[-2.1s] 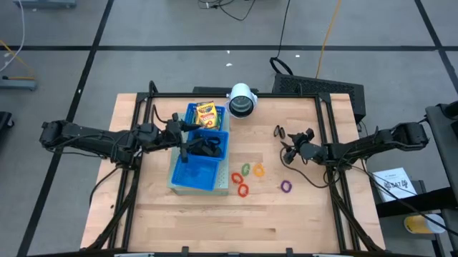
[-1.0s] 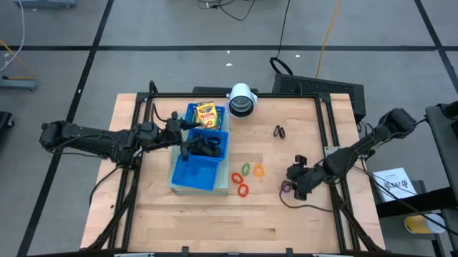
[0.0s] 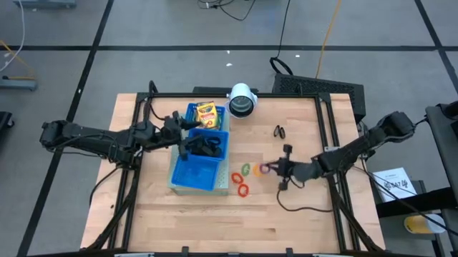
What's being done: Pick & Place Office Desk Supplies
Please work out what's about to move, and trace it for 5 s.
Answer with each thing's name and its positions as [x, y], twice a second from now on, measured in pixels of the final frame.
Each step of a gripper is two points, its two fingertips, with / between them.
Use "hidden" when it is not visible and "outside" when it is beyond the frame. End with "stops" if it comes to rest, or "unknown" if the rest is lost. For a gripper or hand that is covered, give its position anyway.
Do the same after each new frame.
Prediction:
purple hair tie: [265, 168] [253, 161] [255, 154] [252, 151] [251, 148] [229, 161] [214, 169] [208, 172] stops
robot's left gripper: [203, 124]/[206, 135] [224, 135]/[226, 150] [250, 145]/[251, 159] [255, 139]/[257, 153] [255, 146]/[255, 149] [234, 162]/[234, 163] [205, 170]/[204, 170] [203, 167]/[202, 173] [200, 156]/[198, 167] [203, 152]/[202, 162] [207, 147]/[207, 157]
robot's right gripper: [267, 166]/[267, 165] [254, 155]/[254, 155] [256, 147]/[256, 147] [256, 146]/[256, 146] [256, 145]/[256, 143] [264, 143]/[266, 135] [268, 142]/[270, 135] [268, 141]/[270, 133] [275, 129]/[280, 123] [282, 136]/[286, 132] [284, 140]/[289, 135]

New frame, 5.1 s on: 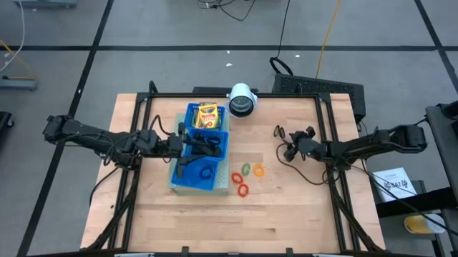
black hair tie: [282, 133] [282, 133] [282, 133] [277, 130] [261, 131] [251, 152] [252, 155] [251, 156] [253, 156] [234, 148] [219, 143]
robot's left gripper: [207, 145]/[207, 156] [207, 145]/[207, 156] [207, 145]/[207, 156] [207, 145]/[207, 155] [215, 145]/[215, 156] [237, 148]/[236, 162] [254, 151]/[253, 166] [256, 154]/[255, 163] [254, 158]/[254, 159] [234, 152]/[234, 153] [215, 141]/[215, 141]
robot's right gripper: [284, 140]/[289, 135] [281, 140]/[286, 135] [282, 137]/[285, 135] [278, 128]/[278, 128] [262, 135]/[262, 135] [256, 156]/[256, 156] [256, 158]/[256, 158] [256, 159]/[256, 158] [255, 156]/[255, 154] [255, 156]/[255, 147] [255, 156]/[255, 147]

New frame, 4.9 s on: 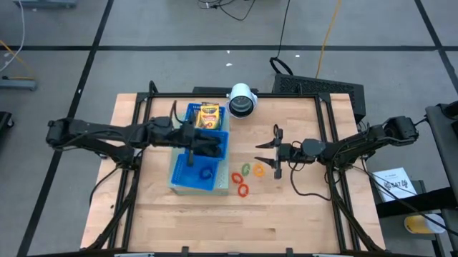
black hair tie: [276, 130] [276, 130] [276, 130] [276, 130] [276, 130] [276, 130] [270, 131] [263, 131] [248, 141] [256, 143] [262, 144]
robot's left gripper: [217, 141]/[217, 142] [214, 139]/[214, 143] [214, 136]/[215, 141] [212, 128]/[214, 142] [207, 124]/[210, 137] [210, 125]/[213, 137] [210, 125]/[213, 137] [210, 125]/[213, 137] [210, 125]/[213, 137] [210, 125]/[213, 137] [221, 129]/[222, 142]
robot's right gripper: [255, 156]/[255, 147] [255, 156]/[255, 147] [255, 156]/[255, 148] [255, 156]/[255, 147] [269, 131]/[275, 127] [273, 132]/[278, 129] [271, 133]/[274, 131] [266, 133]/[266, 133] [253, 141]/[253, 141] [261, 143]/[261, 143] [268, 143]/[268, 143]

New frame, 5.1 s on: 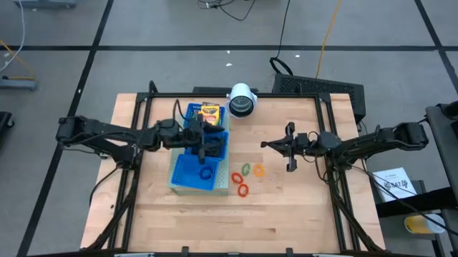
black hair tie: [263, 144] [249, 150] [239, 151] [240, 152] [240, 152] [217, 146] [211, 144] stops
robot's left gripper: [225, 130]/[226, 143] [241, 140]/[240, 154] [241, 144]/[241, 158] [241, 147]/[241, 155] [237, 149]/[237, 150] [214, 145]/[214, 145] [209, 138]/[209, 140] [208, 131]/[209, 143] [207, 128]/[208, 141] stops
robot's right gripper: [268, 144]/[268, 143] [254, 151]/[254, 150] [243, 150]/[243, 150] [243, 152]/[243, 152] [244, 156]/[244, 150] [250, 160]/[250, 150] [250, 160]/[250, 151] [251, 162]/[251, 153] [260, 169]/[261, 162] [260, 168]/[262, 162] [259, 164]/[259, 163]

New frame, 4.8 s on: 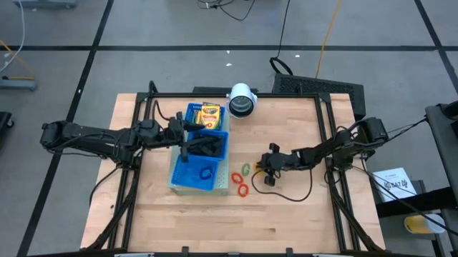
orange hair tie: [258, 169] [256, 158] [255, 149] [256, 145] [256, 146] [256, 148] [246, 148] [220, 161] [199, 170] [197, 179] [197, 181]
robot's left gripper: [206, 127]/[208, 139] [206, 126]/[208, 138] [218, 134]/[218, 147] [250, 149]/[249, 162] [259, 147]/[258, 160] [258, 149]/[258, 154] [252, 151]/[251, 153] [221, 161]/[221, 162] [199, 170]/[199, 171] [199, 166]/[197, 176] [201, 159]/[199, 173]
robot's right gripper: [261, 164]/[261, 164] [256, 157]/[256, 156] [253, 145]/[253, 143] [255, 139]/[255, 138] [255, 144]/[255, 143] [255, 146]/[255, 144] [257, 149]/[257, 143] [267, 149]/[268, 141] [267, 147]/[268, 139] [267, 147]/[268, 139] [257, 153]/[258, 146]

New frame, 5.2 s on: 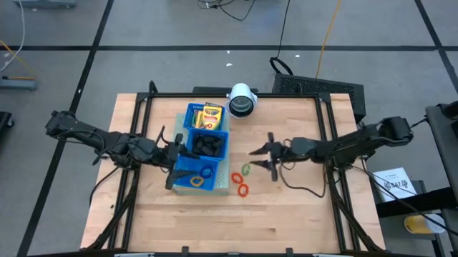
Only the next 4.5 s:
red hair tie: [243, 190] [243, 190] [244, 190] [245, 188] [248, 187] [251, 181] [251, 161] [254, 158] [256, 162] [257, 164]
robot's left gripper: [201, 158]/[199, 172] [203, 150]/[202, 164] [203, 149]/[202, 163] [203, 149]/[202, 163] [203, 149]/[202, 163] [203, 149]/[203, 162] [205, 143]/[205, 157] [224, 143]/[224, 156] [245, 152]/[243, 165] [257, 158]/[256, 171]
robot's right gripper: [251, 160]/[250, 153] [244, 182]/[242, 175] [242, 190]/[240, 183] [247, 189]/[245, 182] [250, 183]/[250, 183] [249, 178]/[249, 177] [251, 155]/[251, 155] [254, 152]/[254, 152] [256, 154]/[256, 154] [254, 156]/[254, 156]

